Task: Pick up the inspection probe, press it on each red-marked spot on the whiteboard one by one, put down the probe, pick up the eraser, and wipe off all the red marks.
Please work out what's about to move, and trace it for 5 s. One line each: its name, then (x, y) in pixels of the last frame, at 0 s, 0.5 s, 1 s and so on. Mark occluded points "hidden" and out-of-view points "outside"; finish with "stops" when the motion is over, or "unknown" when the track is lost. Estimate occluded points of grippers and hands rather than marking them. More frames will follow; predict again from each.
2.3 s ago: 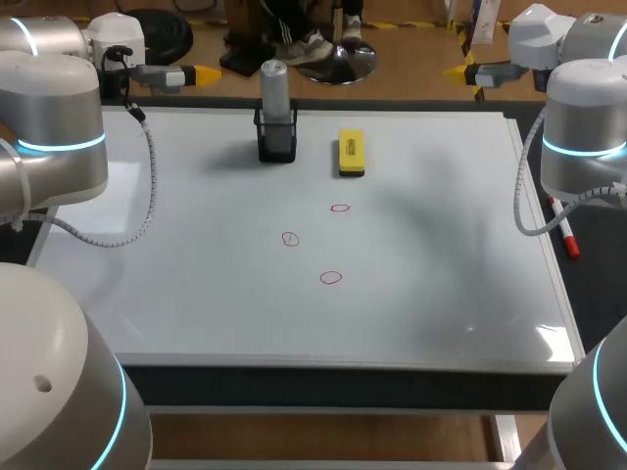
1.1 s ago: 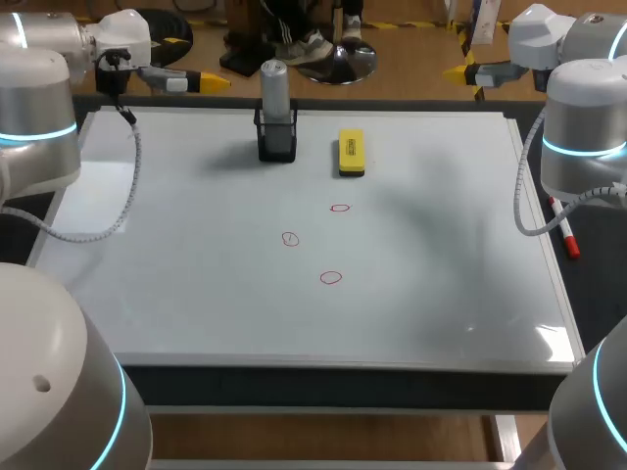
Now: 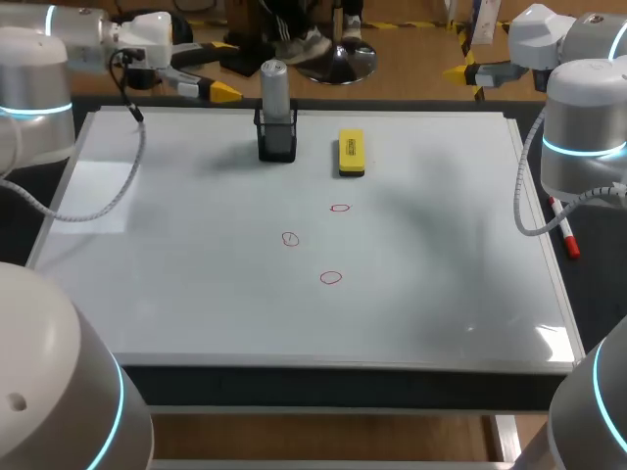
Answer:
silver cylindrical probe: (276, 108) (276, 108) (276, 108) (276, 108) (276, 108) (276, 108) (276, 108) (277, 107) (277, 104) (275, 96) (273, 83)
robot's left gripper: (240, 70) (252, 76) (267, 77) (276, 78) (288, 78) (294, 79) (292, 81) (291, 84) (289, 85) (287, 78) (287, 65)

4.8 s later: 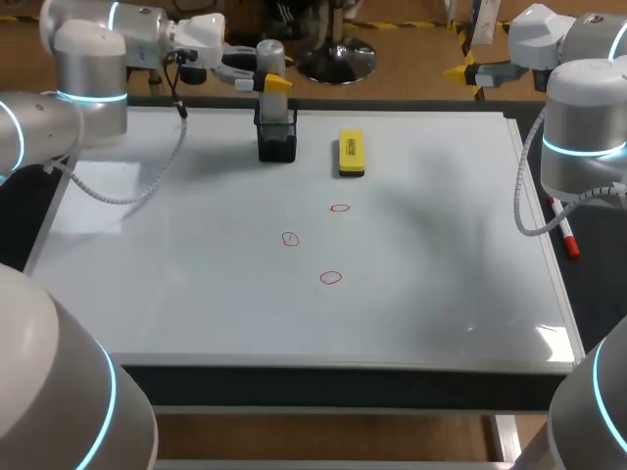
silver cylindrical probe: (273, 89) (271, 74) (268, 59) (259, 48) (229, 59) (200, 80) (185, 95) (170, 109) (165, 115) stops
robot's left gripper: (286, 71) (284, 55) (284, 40) (274, 26) (240, 36) (208, 61) (185, 81) (176, 90) stops

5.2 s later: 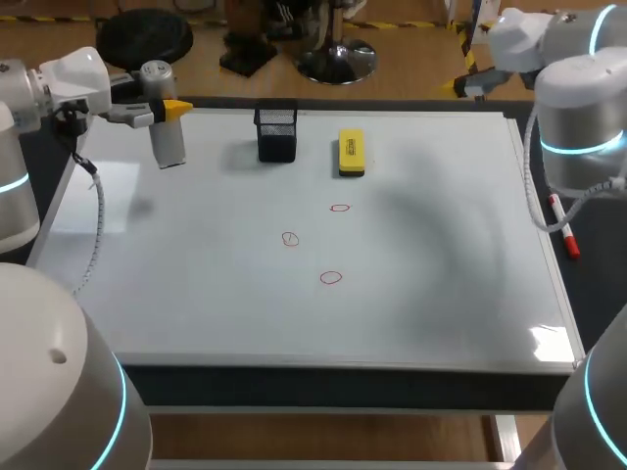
yellow whiteboard eraser: (352, 153) (352, 153) (352, 153) (352, 153) (352, 153) (352, 153) (352, 153) (352, 153) (352, 153) (361, 147) (373, 139)
robot's right gripper: (456, 61) (425, 68) (410, 72) (403, 85) (397, 90) (398, 90) (378, 114) (359, 135) (351, 146) stops

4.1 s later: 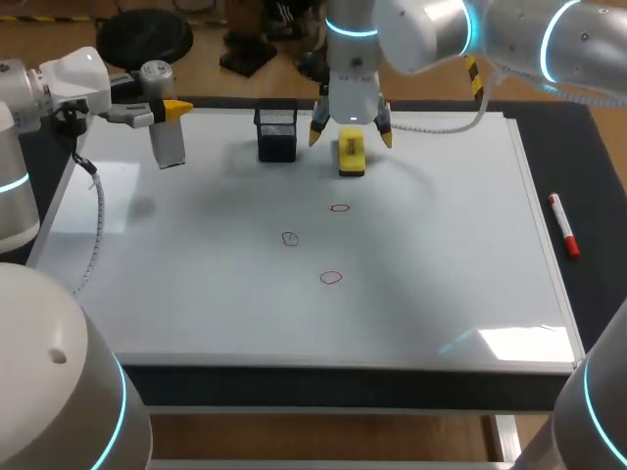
silver cylindrical probe: (165, 115) (165, 115) (165, 115) (165, 115) (165, 115) (165, 115) (165, 115) (165, 115) (171, 117) (194, 129) (235, 151)
yellow whiteboard eraser: (352, 153) (364, 145) (376, 137) (394, 134) (437, 147) (470, 161) (475, 167) stops
robot's left gripper: (174, 90) (174, 90) (174, 90) (174, 90) (174, 90) (174, 90) (174, 90) (174, 90) (175, 91) (207, 105) (248, 127)
robot's right gripper: (350, 147) (352, 152) (354, 145) (395, 129) (444, 139) (473, 161) (476, 168) stops

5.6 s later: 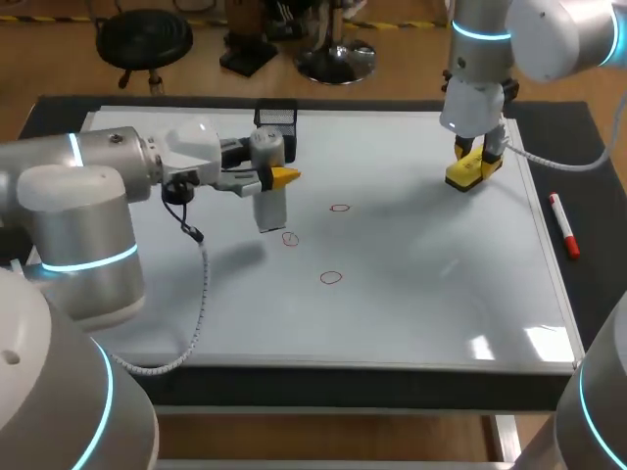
silver cylindrical probe: (268, 179) (284, 187) (288, 192) (289, 195) (289, 197) (288, 198) (286, 197) (272, 194) (233, 196) (190, 211) (161, 224)
robot's left gripper: (281, 156) (297, 164) (302, 169) (304, 174) (303, 175) (300, 179) (299, 180) (286, 173) (246, 175) (199, 189) (159, 206)

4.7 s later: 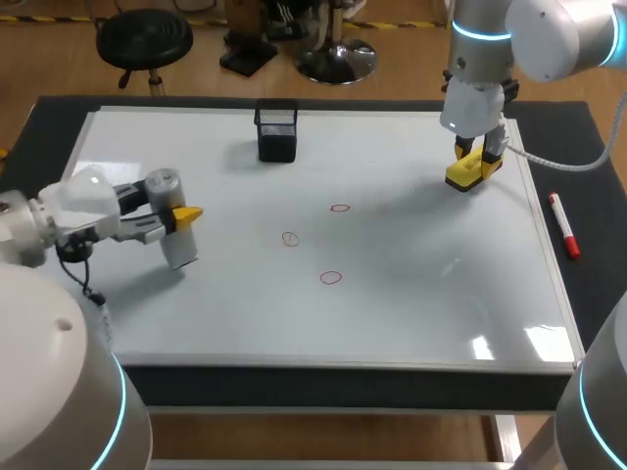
silver cylindrical probe: (172, 218) (153, 228) (134, 237) stops
yellow whiteboard eraser: (474, 167) (474, 167) (474, 167) (429, 178) (384, 189) (338, 204) (291, 219) (288, 225) (285, 231) (294, 232) (307, 221)
robot's left gripper: (181, 195) (147, 209) (141, 212) stops
robot's right gripper: (475, 167) (475, 167) (475, 167) (448, 169) (386, 187) (332, 203) (292, 218) (275, 223) (282, 233) (295, 233) (310, 231)

